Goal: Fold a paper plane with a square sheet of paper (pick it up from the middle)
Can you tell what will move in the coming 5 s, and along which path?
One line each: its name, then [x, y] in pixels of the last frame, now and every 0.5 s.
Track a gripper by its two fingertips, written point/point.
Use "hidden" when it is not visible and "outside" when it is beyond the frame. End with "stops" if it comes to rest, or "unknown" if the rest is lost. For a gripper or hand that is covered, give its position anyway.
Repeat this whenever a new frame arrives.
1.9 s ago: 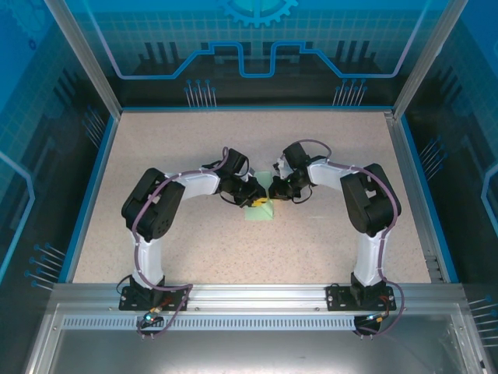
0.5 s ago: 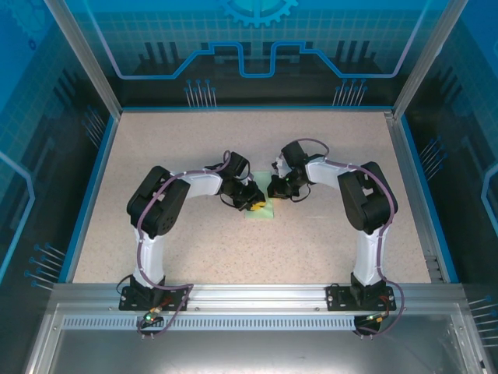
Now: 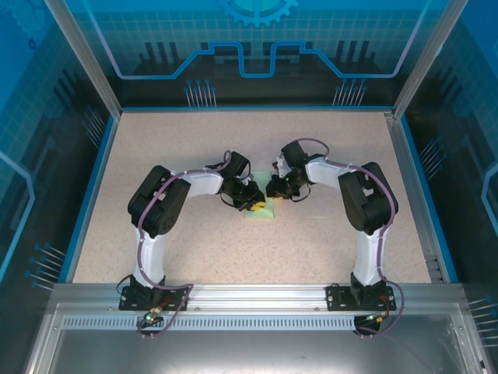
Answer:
robot's left gripper: [262, 207]/[264, 206] [262, 207]/[264, 206] [262, 207]/[264, 206] [263, 201]/[265, 200] [260, 199]/[261, 198] [255, 200]/[256, 199] [249, 197]/[250, 196] [245, 191]/[247, 190] [253, 199]/[254, 198] stops
robot's right gripper: [268, 196]/[272, 197] [267, 192]/[269, 192] [267, 199]/[269, 199] [268, 200]/[269, 200] [268, 200]/[269, 200] [268, 200]/[269, 200] [268, 200]/[269, 200] [268, 200]/[269, 200] [268, 200]/[269, 200] [267, 199]/[268, 199] [260, 212]/[261, 212]

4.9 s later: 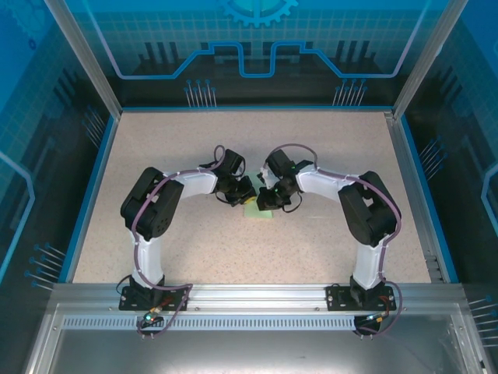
robot's right gripper: [260, 209]/[261, 209] [263, 214]/[264, 213] [266, 215]/[267, 215] [267, 216]/[267, 216] [269, 216]/[270, 216] [277, 222]/[278, 223] [262, 204]/[263, 204] [263, 208]/[264, 208] [266, 211]/[267, 211] [274, 217]/[275, 217] [273, 212]/[274, 212]

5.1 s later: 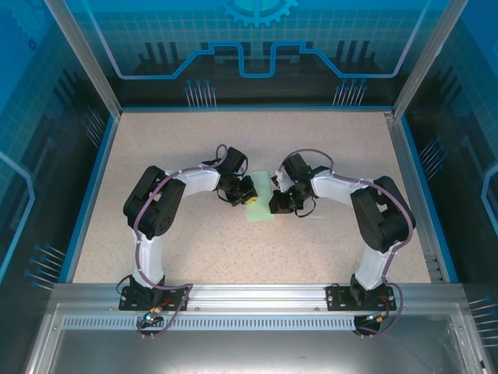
robot's left gripper: [253, 200]/[254, 199] [253, 200]/[254, 200] [253, 200]/[254, 199] [253, 200]/[254, 199] [259, 198]/[260, 197] [266, 206]/[267, 205] [266, 210]/[266, 210] [266, 210]/[266, 210] [265, 210]/[265, 209] [261, 206]/[262, 205] [256, 202]/[257, 201]

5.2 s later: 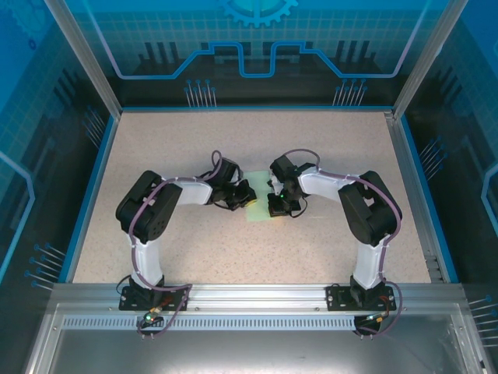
light green folded paper: [258, 196] [258, 196] [259, 196] [259, 196] [259, 196] [259, 196] [259, 196] [259, 196] [259, 196] [247, 168] [239, 172]
robot's left gripper: [254, 200]/[254, 199] [248, 196]/[248, 195] [233, 186]/[235, 184] [239, 193]/[245, 188] [245, 199]/[252, 194] [247, 200]/[254, 194] [251, 202]/[259, 196] [255, 198]/[261, 194] [257, 198]/[258, 197] [243, 171]/[245, 171] [221, 162]/[224, 163]
robot's right gripper: [275, 218]/[275, 218] [275, 218]/[275, 218] [273, 215]/[274, 215] [264, 188]/[275, 189] [266, 194]/[274, 194] [271, 196]/[273, 196] [272, 196]/[273, 197] [271, 196]/[273, 197] [270, 184]/[281, 187] [286, 172]/[308, 177] [299, 176]/[322, 182]

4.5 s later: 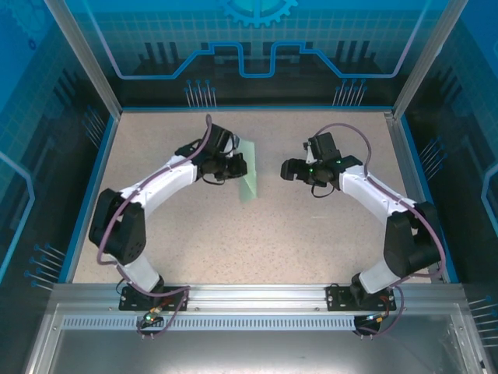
light green folded paper: [247, 168] [239, 172] [231, 176] [223, 179] [236, 184] [249, 189] [249, 189] [249, 189] [252, 196] [255, 198] [256, 197]
robot's left gripper: [244, 172]/[245, 172] [222, 162]/[224, 163] [220, 179]/[222, 181] [231, 188]/[238, 190] [237, 192]/[245, 195] [252, 197]/[262, 197] [239, 183]/[247, 181] [235, 198]/[238, 197] [236, 206]/[238, 205] [245, 212]/[247, 211] [246, 213]/[247, 212]
robot's right gripper: [285, 173]/[307, 177] [298, 176]/[322, 182] [306, 177]/[329, 186] [306, 178]/[328, 187] [305, 178]/[327, 188] [302, 175]/[323, 185] [272, 167]/[291, 173] [235, 180]/[247, 182] [239, 190]/[247, 192] [247, 190]/[254, 192] [250, 202]/[252, 202]

